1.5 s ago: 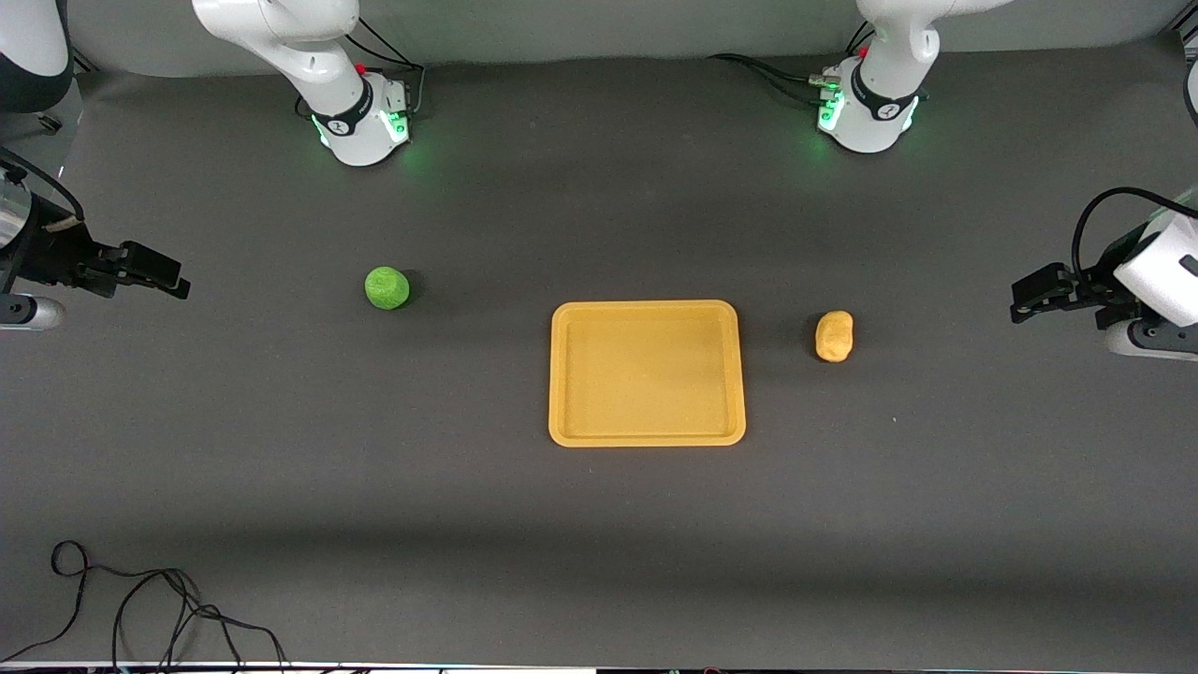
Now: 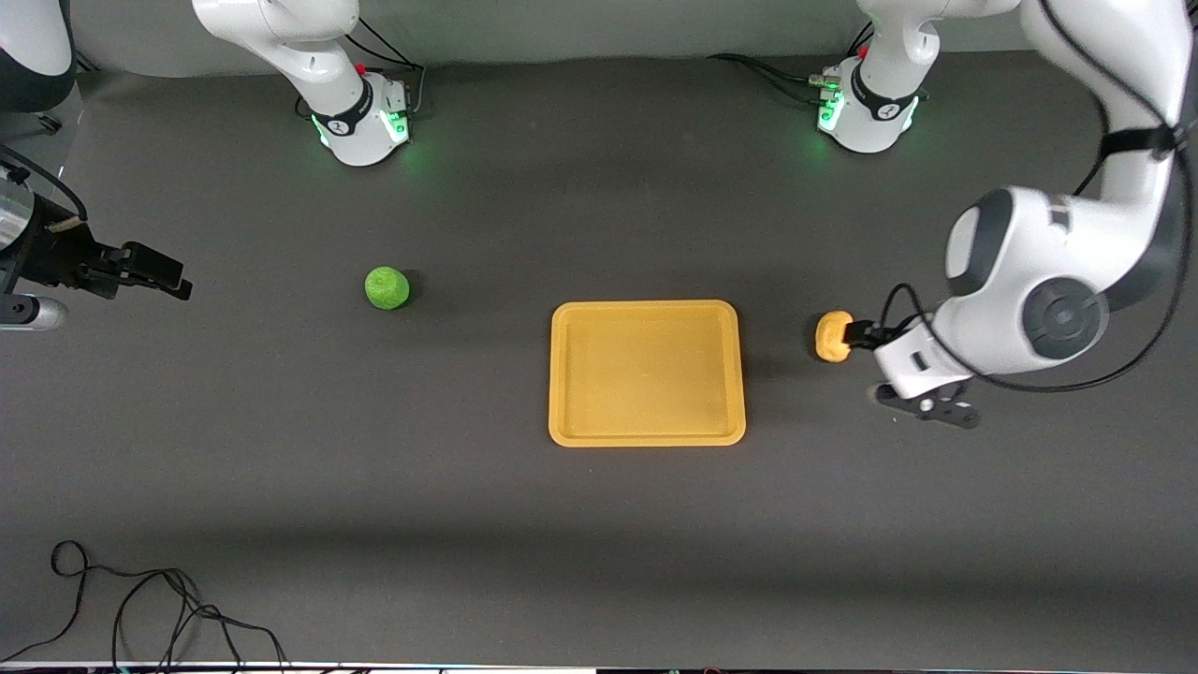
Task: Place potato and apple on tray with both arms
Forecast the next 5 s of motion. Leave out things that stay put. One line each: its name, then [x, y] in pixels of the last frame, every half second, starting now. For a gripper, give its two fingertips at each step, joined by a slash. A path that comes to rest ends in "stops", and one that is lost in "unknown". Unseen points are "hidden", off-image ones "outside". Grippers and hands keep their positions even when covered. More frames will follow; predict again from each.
yellow potato: [835, 335] [829, 341] [822, 347] [816, 352] hidden hidden hidden [713, 380] stops
robot's left gripper: [851, 342]/[909, 358] [813, 323]/[862, 336] [813, 326]/[849, 335] [800, 346]/[828, 351] [700, 363]/[729, 361] [699, 372]/[727, 369] [691, 370]/[734, 367] [752, 366]/[808, 359] [943, 309]/[1017, 315] [1034, 296]/[1115, 307] [1025, 308]/[1100, 317]
robot's right gripper: [119, 292]/[186, 293] [119, 292]/[187, 293] [119, 292]/[186, 293] [120, 293]/[187, 294] [177, 280]/[245, 276] [246, 215]/[308, 209] [294, 263]/[349, 259] [350, 296]/[398, 293] [364, 297]/[409, 294] [367, 294]/[407, 293] [362, 302]/[396, 301]

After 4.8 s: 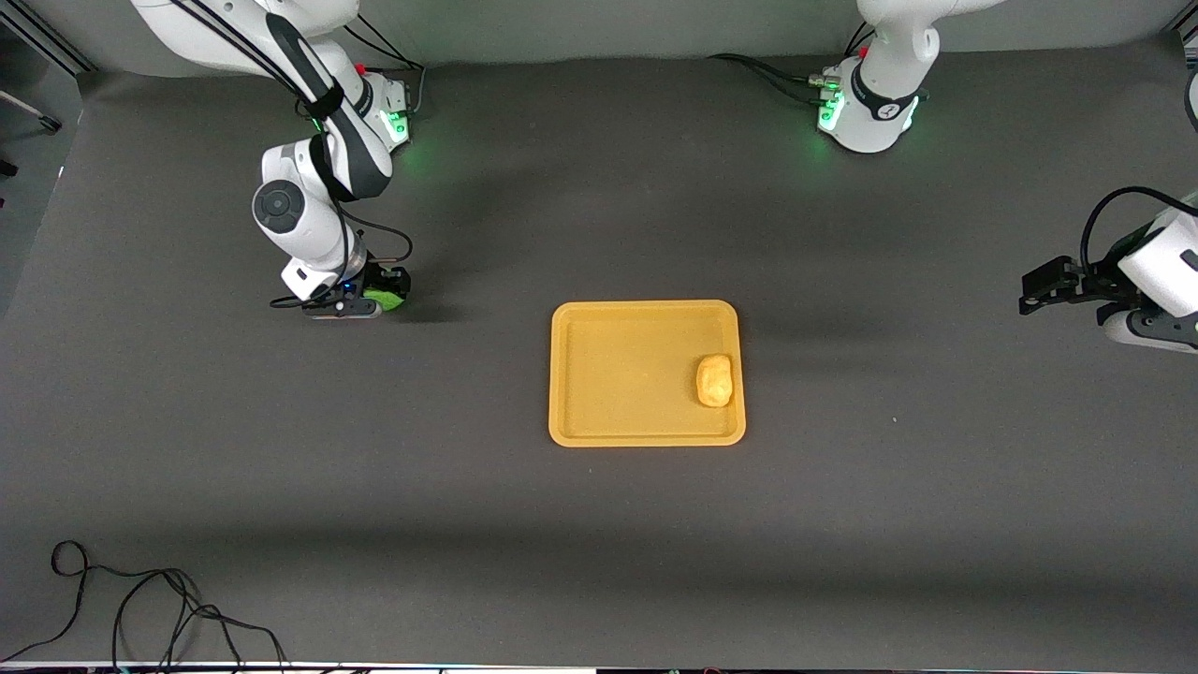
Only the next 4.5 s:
green apple: [386, 290] [400, 316] [415, 343] [452, 366] [573, 378] [629, 388] [638, 391] stops
robot's right gripper: [368, 295]/[401, 294] [339, 313]/[377, 312] [357, 351]/[400, 349] [424, 375]/[468, 373] [554, 386]/[595, 391] [624, 381]/[661, 383] [618, 390]/[654, 392] [608, 388]/[659, 393] [522, 326]/[588, 336] [286, 317]/[358, 321]

